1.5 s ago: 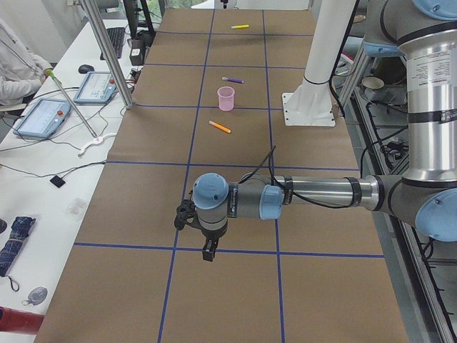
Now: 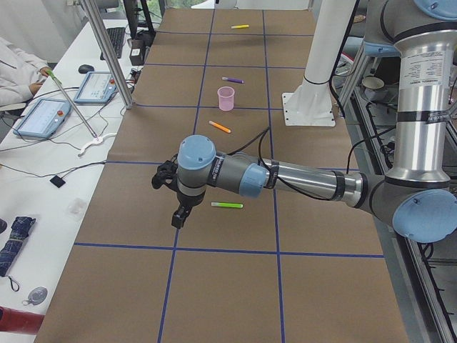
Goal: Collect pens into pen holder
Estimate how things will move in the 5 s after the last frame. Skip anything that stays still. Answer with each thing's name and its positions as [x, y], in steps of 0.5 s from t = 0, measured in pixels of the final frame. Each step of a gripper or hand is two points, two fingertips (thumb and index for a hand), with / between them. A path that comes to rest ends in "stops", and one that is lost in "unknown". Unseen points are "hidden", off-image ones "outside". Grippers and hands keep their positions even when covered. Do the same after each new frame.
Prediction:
hand on the left: [41, 85]/[37, 90] [36, 92]/[33, 97] [31, 98]/[28, 104] [27, 104]/[25, 109] stops
robot's left gripper: [177, 222]/[192, 201] [168, 214]/[185, 194] [184, 214]/[195, 194] [192, 216]/[199, 197] [199, 216]/[206, 199] [204, 216]/[210, 199] [212, 216]/[217, 199] [217, 216]/[221, 202] [218, 213]/[222, 200] [220, 210]/[222, 203] [221, 208]/[222, 204]

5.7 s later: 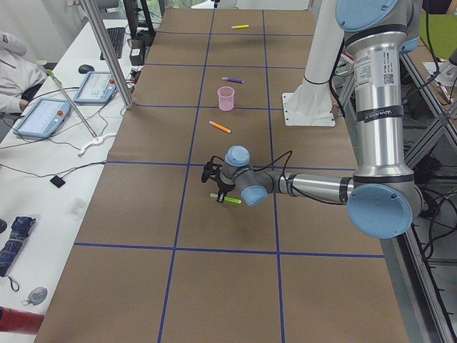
green pen: [226, 198] [209, 165] [203, 126] [204, 83] [213, 75] [221, 83] [226, 92] [225, 96] stops
robot's left gripper: [219, 200]/[220, 196] [199, 159]/[201, 156] [195, 105]/[197, 103] [197, 70]/[200, 67] [208, 73]/[211, 72] [219, 78]/[222, 77] [219, 81]/[226, 77] [214, 82]/[228, 73] [202, 87]/[215, 79] [190, 123]/[203, 113] [182, 151]/[193, 136]
robot's right gripper: [215, 9]/[212, 3] [215, 9]/[212, 3] [215, 10]/[212, 4] [214, 10]/[211, 4] [214, 10]/[210, 4] [214, 10]/[210, 4] [214, 10]/[210, 4] [213, 10]/[210, 4] [213, 10]/[210, 4] [216, 11]/[213, 5] [227, 15]/[224, 9]

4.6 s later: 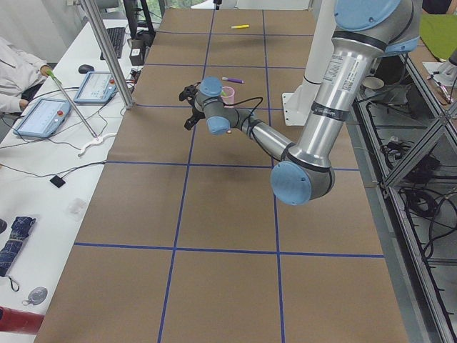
yellow pen: [240, 26] [240, 26] [240, 26] [240, 26] [240, 26] [240, 26] [240, 26] [240, 26] [231, 24] [222, 21] [215, 23]
hand on the left: [28, 103]/[26, 108] [28, 103]/[26, 108] [28, 103]/[26, 108] [28, 103]/[26, 108] [28, 103]/[26, 108] [28, 103]/[26, 108] [28, 102]/[26, 108] [29, 101]/[27, 107] [31, 99]/[29, 104] [33, 96]/[31, 101] [35, 94]/[32, 99]
robot's left gripper: [188, 130]/[201, 119] [182, 156]/[194, 139] [185, 166]/[196, 148] stops
robot's right gripper: [217, 11]/[215, 6] [228, 16]/[226, 10] [233, 23]/[231, 17] [234, 27]/[232, 22] [235, 29]/[234, 25] [236, 30]/[235, 27] [236, 30]/[236, 27] [236, 30]/[236, 29] [231, 29]/[231, 27] [217, 23]/[217, 22] [209, 21]/[209, 20]

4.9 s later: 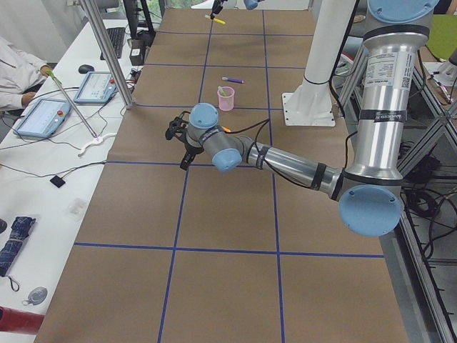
yellow pen: [215, 19] [214, 35] [214, 50] [215, 64] [219, 76] [223, 89] [225, 96] stops
robot's right gripper: [211, 21]/[210, 20] [205, 26]/[205, 26] [205, 47]/[205, 46] [210, 66]/[210, 65] [213, 80]/[213, 79] [215, 83]/[216, 79] [212, 77]/[215, 70] [212, 71]/[215, 63] [221, 74]/[224, 64] [226, 82]/[228, 74] [227, 82]/[228, 78]

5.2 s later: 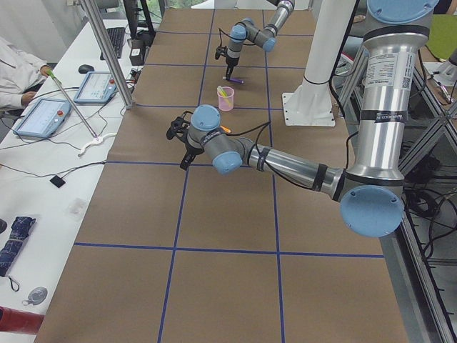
purple pen: [233, 80] [228, 77] [224, 74] [220, 72] [219, 75] [219, 80] [220, 86] [223, 91] [225, 96] [226, 98] hidden
robot's left gripper: [185, 166]/[197, 149] [185, 166]/[197, 149] [185, 167]/[197, 149] [186, 167]/[196, 150] [186, 169]/[196, 151] [186, 172]/[196, 154] [186, 173]/[196, 155] [188, 171]/[198, 154] [197, 148]/[207, 133] [202, 135]/[210, 121] [202, 131]/[210, 118]
robot's right gripper: [227, 81]/[228, 78] [228, 81]/[229, 79] [225, 79]/[226, 77] [214, 71]/[215, 69] [212, 71]/[212, 70] [213, 78]/[214, 77] [214, 82]/[216, 80] [211, 81]/[215, 75] [202, 67]/[207, 60] [199, 45]/[201, 38] [200, 31]/[200, 25]

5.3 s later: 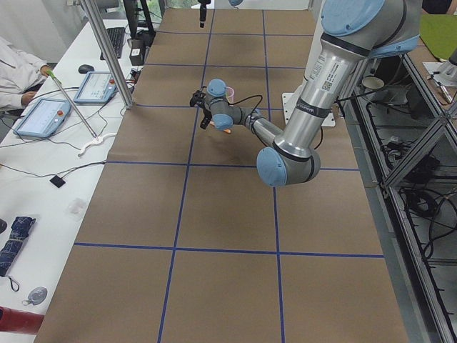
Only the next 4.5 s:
orange pen: [220, 127] [220, 127] [220, 127] [220, 127] [220, 124] [217, 104] [215, 84] [218, 80] [222, 87] [225, 96]
robot's left gripper: [204, 128]/[211, 118] [210, 126]/[215, 119] [212, 127]/[216, 121] [213, 126]/[216, 122] [212, 124]/[213, 122] [211, 102]/[213, 100] [210, 79]/[212, 77] [213, 74]/[215, 72] [214, 76]/[216, 74] [210, 81]/[221, 71]

